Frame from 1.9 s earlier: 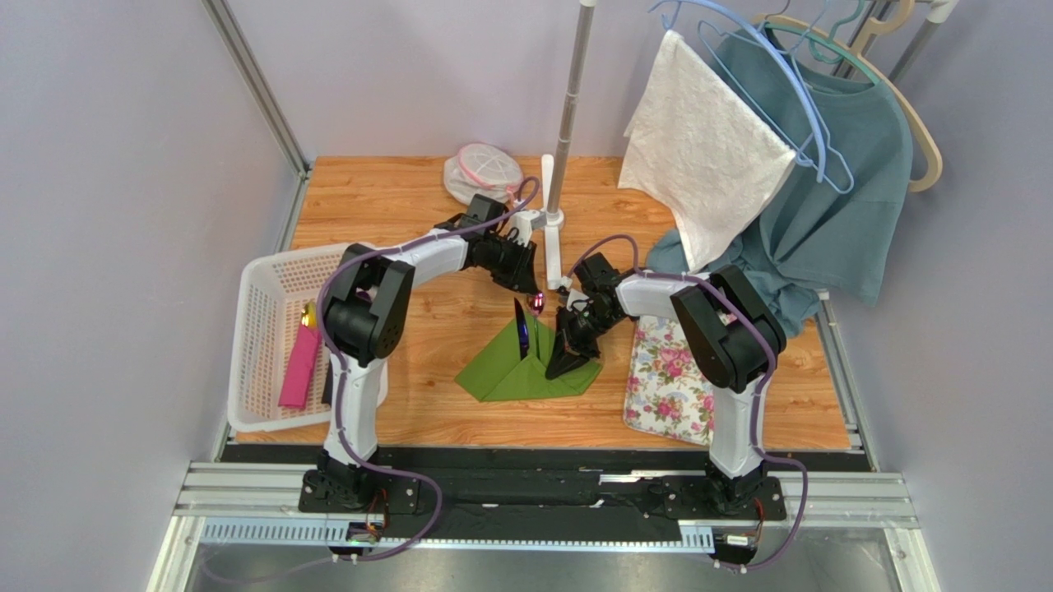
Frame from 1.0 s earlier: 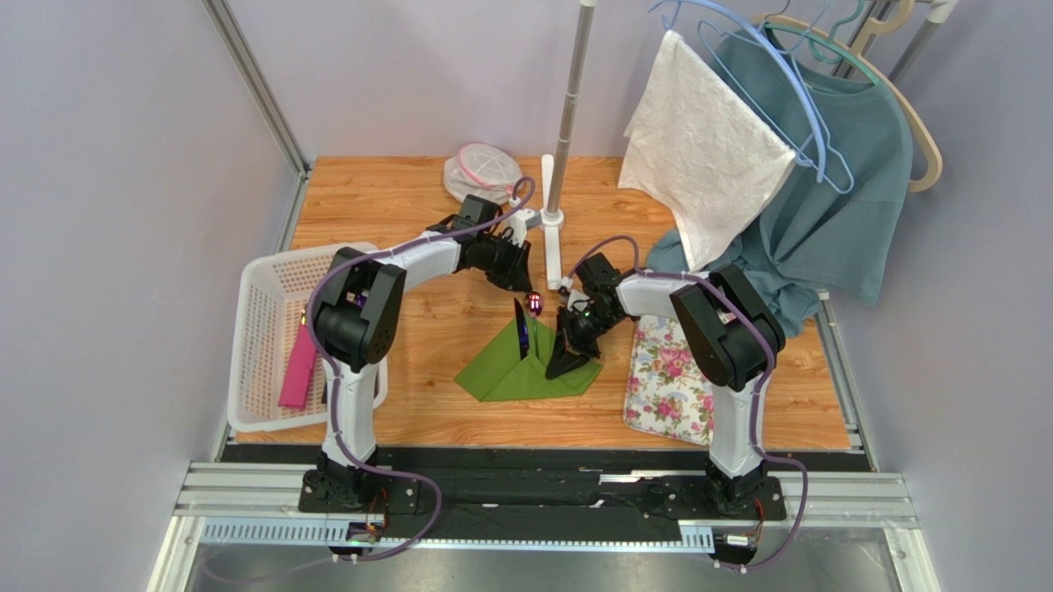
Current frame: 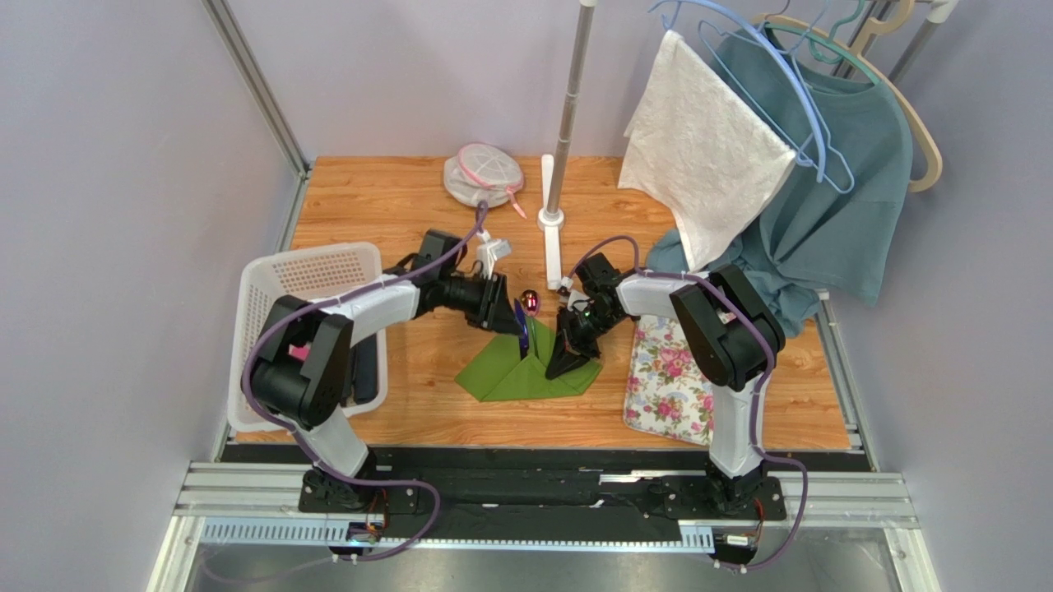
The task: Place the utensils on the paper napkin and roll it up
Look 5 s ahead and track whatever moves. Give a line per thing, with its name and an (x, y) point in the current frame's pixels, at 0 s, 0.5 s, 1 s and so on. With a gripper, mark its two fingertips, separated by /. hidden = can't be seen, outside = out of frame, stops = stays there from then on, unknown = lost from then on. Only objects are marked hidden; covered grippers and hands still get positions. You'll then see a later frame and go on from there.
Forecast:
robot's left gripper: (520, 332)/(526, 334) (532, 363)/(535, 363) stops
robot's right gripper: (548, 376)/(548, 376) (548, 376)/(548, 376) (548, 376)/(549, 376) (568, 354)/(593, 362) (572, 363)/(600, 372) (558, 355)/(573, 364) (557, 357)/(577, 370) (581, 359)/(613, 368) (561, 359)/(583, 371) (544, 345)/(559, 359) (559, 364)/(562, 366)

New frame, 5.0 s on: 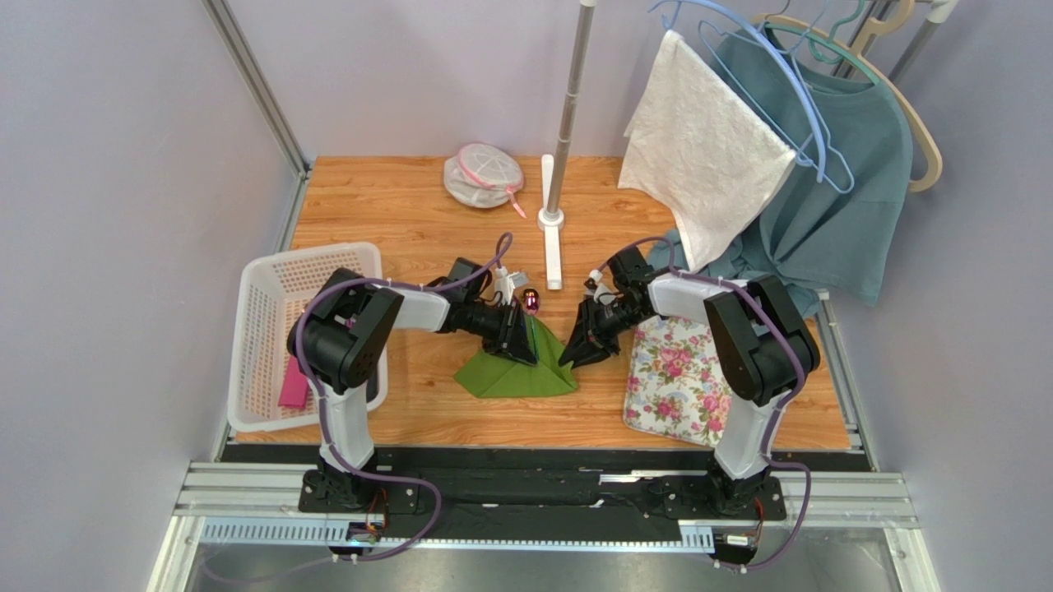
robot's left gripper: (534, 362)/(536, 361) (533, 361)/(535, 360) (531, 356)/(533, 356) (514, 366)/(516, 366) (511, 374)/(511, 374) (511, 374)/(511, 374) (510, 373)/(511, 373) (489, 347)/(498, 347) (493, 348)/(498, 348) (501, 346)/(501, 346) (503, 346)/(503, 346)
robot's right gripper: (559, 364)/(563, 367) (539, 368)/(539, 368) (541, 371)/(541, 371) (542, 371)/(542, 371) (538, 369)/(538, 369) (520, 366)/(520, 366) (511, 366)/(511, 366) (503, 359)/(511, 365) (495, 353)/(511, 366) (501, 360)/(503, 361) (501, 360)/(501, 360)

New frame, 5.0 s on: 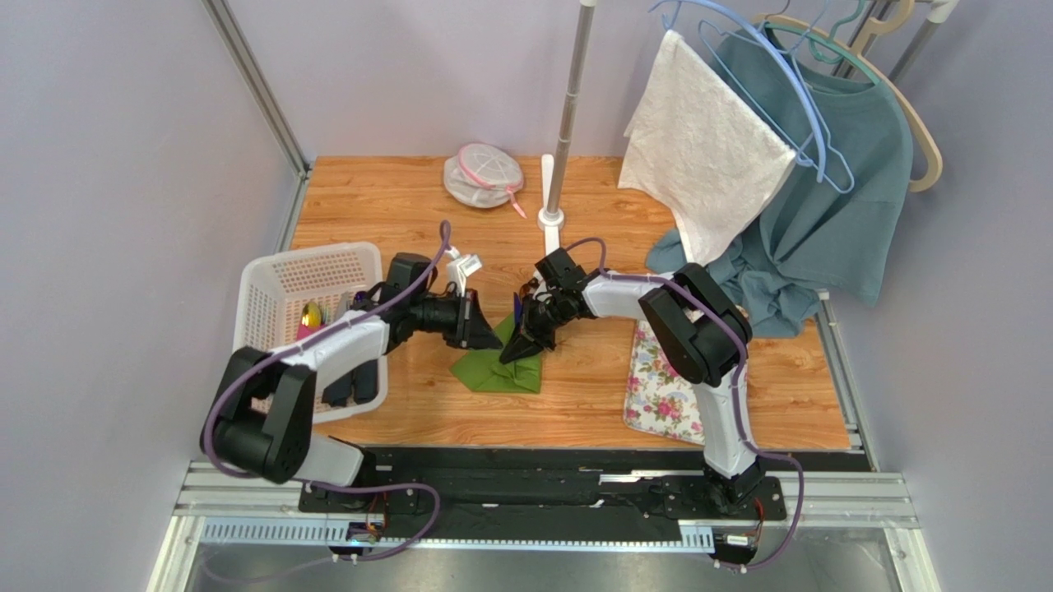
robot's left gripper: (504, 347)/(504, 347) (527, 364)/(527, 364) (524, 370)/(524, 370) (524, 372)/(524, 372) (513, 377)/(513, 377) (511, 379)/(511, 379) (510, 380)/(510, 380) (507, 373)/(507, 373) (509, 348)/(510, 348) (513, 364)/(514, 364) (508, 366)/(508, 366)
robot's right gripper: (501, 360)/(501, 360) (502, 362)/(502, 362) (503, 362)/(503, 362) (503, 362)/(503, 362) (502, 362)/(505, 364) (510, 347)/(512, 348) (524, 359)/(524, 359) (521, 364)/(521, 364) (522, 364)/(522, 364) (521, 364)/(521, 364) (516, 347)/(516, 347)

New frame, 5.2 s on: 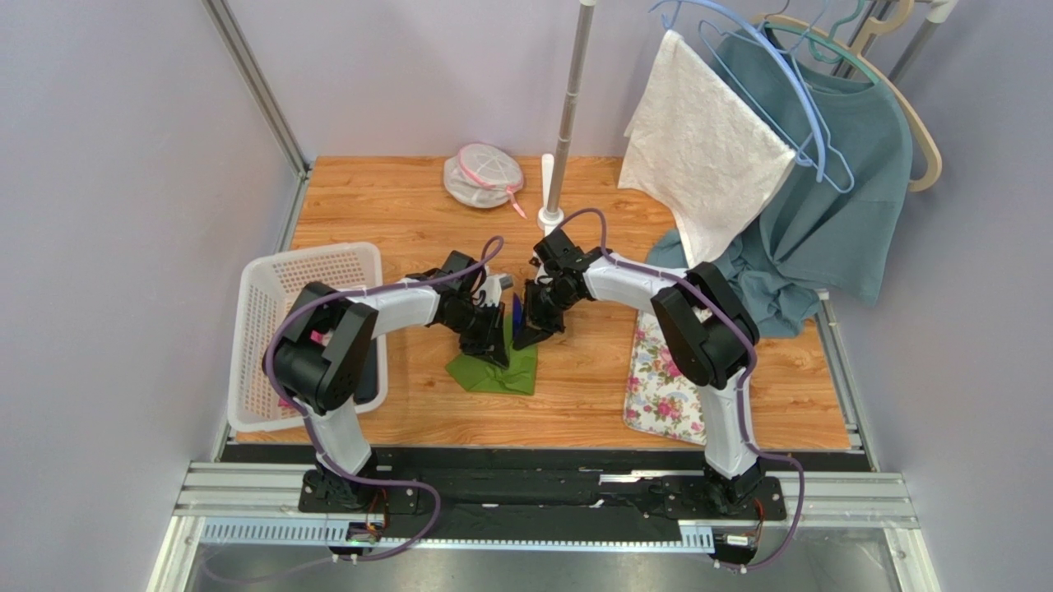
robot's right gripper: (515, 347)/(515, 347) (509, 352)/(509, 352) (509, 353)/(509, 353) (509, 348)/(511, 348) (509, 330)/(512, 331) (514, 351)/(514, 351) (512, 352)/(512, 352) (515, 346)/(517, 346) (521, 370)/(523, 370) (523, 385)/(524, 385) (512, 354)/(513, 354)

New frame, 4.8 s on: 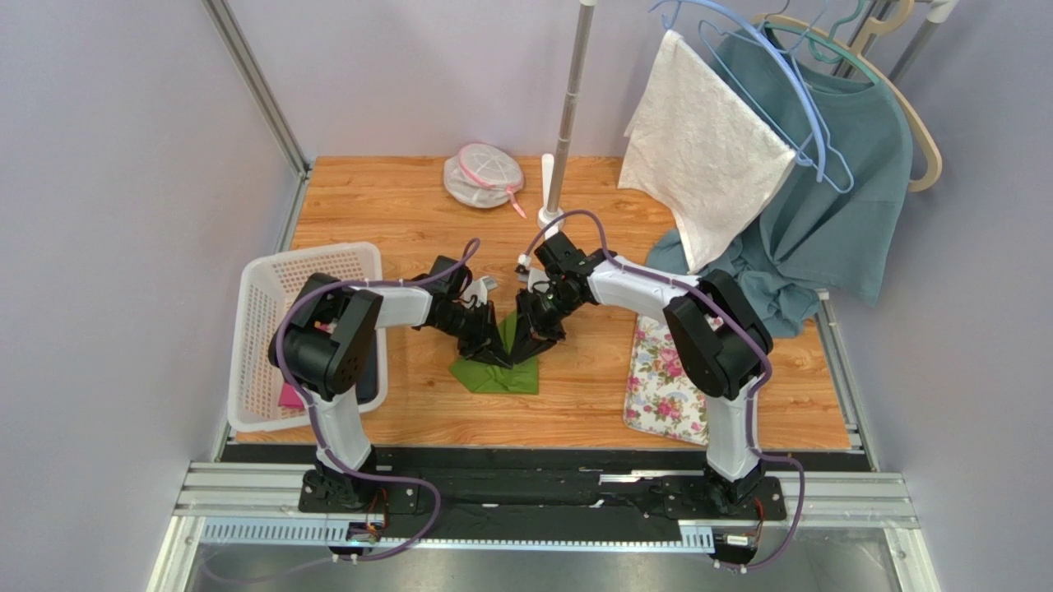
robot's left gripper: (510, 365)/(510, 365) (510, 364)/(510, 364) (460, 343)/(484, 334) (458, 363)/(484, 355) (495, 353)/(514, 346) (472, 363)/(487, 356) (482, 359)/(482, 359) (518, 353)/(518, 353) (513, 363)/(513, 363) (504, 357)/(504, 357) (502, 357)/(502, 357)
robot's right gripper: (513, 361)/(516, 362) (517, 360)/(517, 360) (516, 359)/(516, 359) (516, 359)/(516, 359) (516, 359)/(516, 359) (516, 359)/(516, 359) (516, 359)/(516, 359) (516, 359)/(516, 359) (516, 358)/(516, 358) (531, 322)/(533, 323) (514, 329)/(515, 329)

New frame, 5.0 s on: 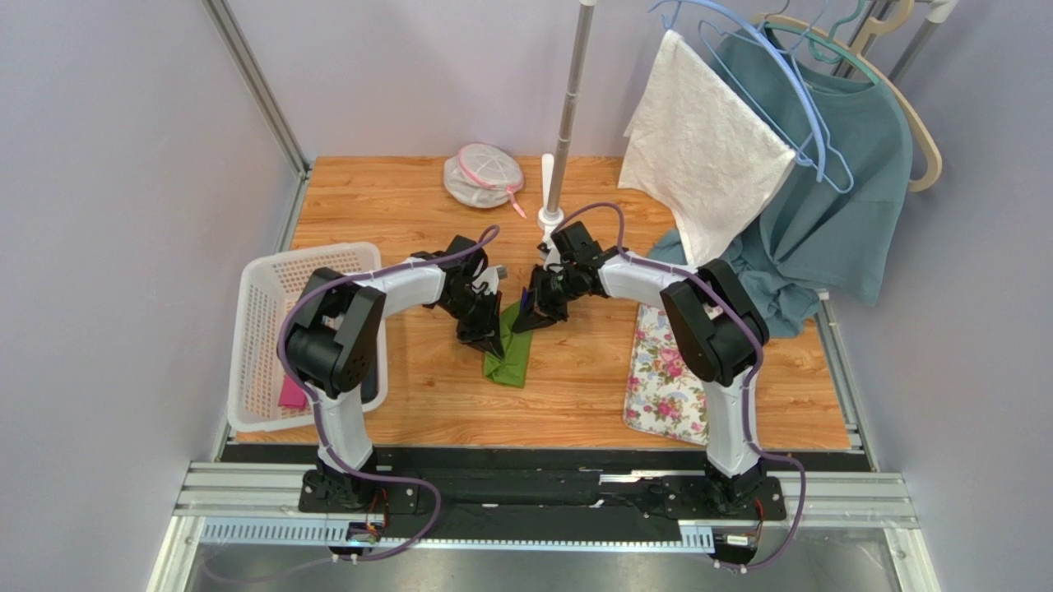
robot's left gripper: (502, 357)/(502, 357) (502, 356)/(502, 356) (524, 343)/(524, 343) (529, 358)/(529, 358) (524, 358)/(524, 358) (524, 359)/(524, 359) (524, 358)/(524, 358) (531, 347)/(531, 347) (536, 357)/(536, 357) (529, 359)/(544, 351) (530, 359)/(546, 351)
robot's right gripper: (515, 328)/(515, 329) (516, 338)/(516, 338) (514, 340)/(514, 340) (514, 340)/(514, 340) (523, 324)/(524, 324) (526, 333)/(526, 333) (521, 334)/(521, 334) (518, 333)/(518, 333) (518, 334)/(518, 334) (524, 325)/(531, 329) (521, 328)/(539, 336)

